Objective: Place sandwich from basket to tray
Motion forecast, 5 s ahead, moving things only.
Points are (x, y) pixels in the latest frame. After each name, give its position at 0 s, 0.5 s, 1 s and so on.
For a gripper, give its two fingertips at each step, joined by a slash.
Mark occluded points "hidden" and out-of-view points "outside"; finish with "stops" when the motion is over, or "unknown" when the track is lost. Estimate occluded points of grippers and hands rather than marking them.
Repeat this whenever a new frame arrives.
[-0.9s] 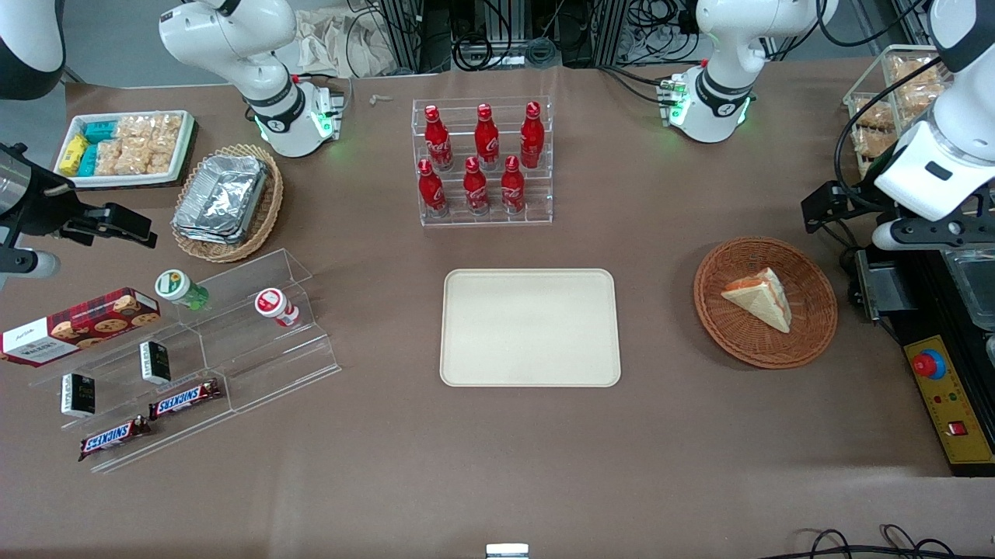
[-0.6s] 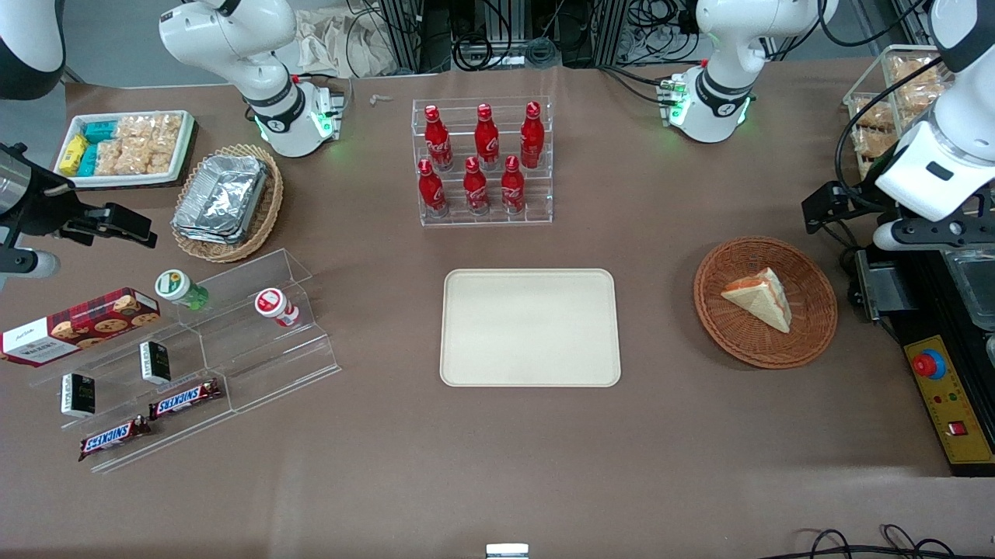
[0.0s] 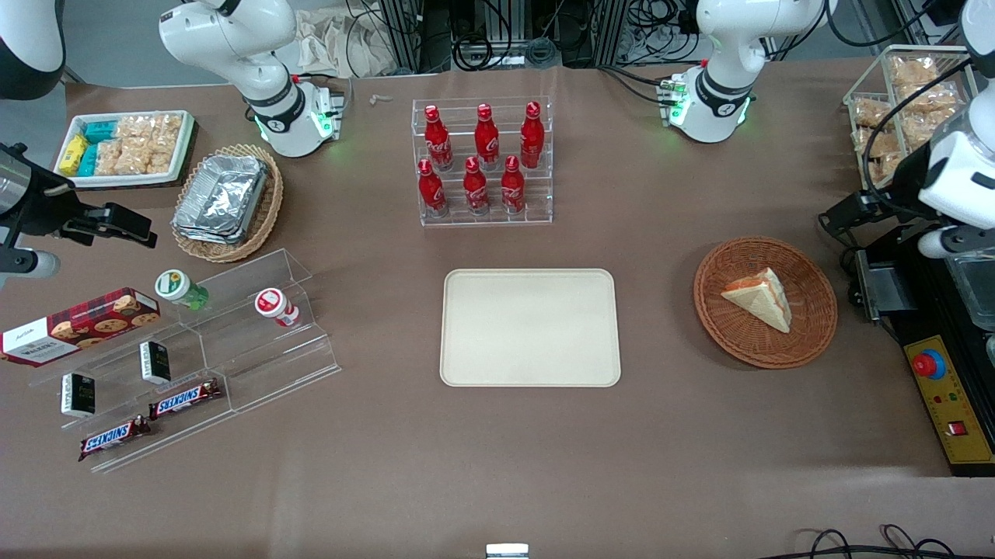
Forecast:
triangular sandwich: (760, 297) (760, 297) (760, 297) (760, 297) (760, 297) (760, 297) (760, 297) (766, 300) (784, 283) (780, 270) (707, 276)
gripper: (832, 233)/(892, 220) (816, 244)/(865, 220) (790, 278)/(825, 247) (770, 291)/(796, 257) (766, 295)/(790, 261) (761, 300)/(782, 267) (754, 306)/(773, 274) (756, 302)/(765, 288) (777, 285)/(784, 276) (778, 265)/(786, 259) (700, 261)/(710, 258)

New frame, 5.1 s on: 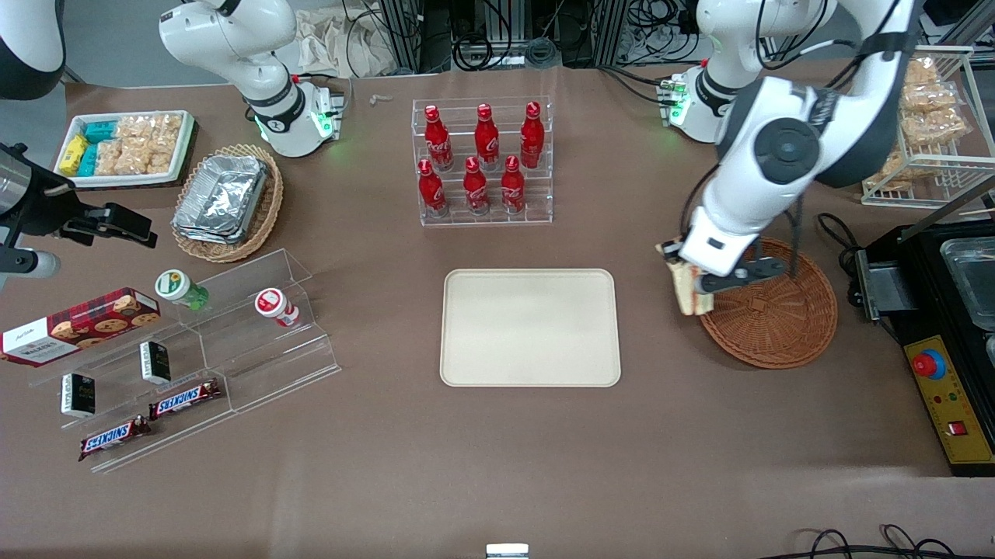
triangular sandwich: (689, 278) (634, 296) (619, 307) (604, 319) (595, 326) stops
gripper: (682, 263)/(692, 260) (626, 278)/(636, 278) (604, 299)/(614, 299) (596, 311)/(605, 311) (588, 314)/(605, 315) (579, 320)/(621, 322) (610, 300)/(659, 302) (669, 294)/(722, 295) (749, 281)/(806, 275) (797, 246)/(856, 243) (821, 228)/(885, 227)

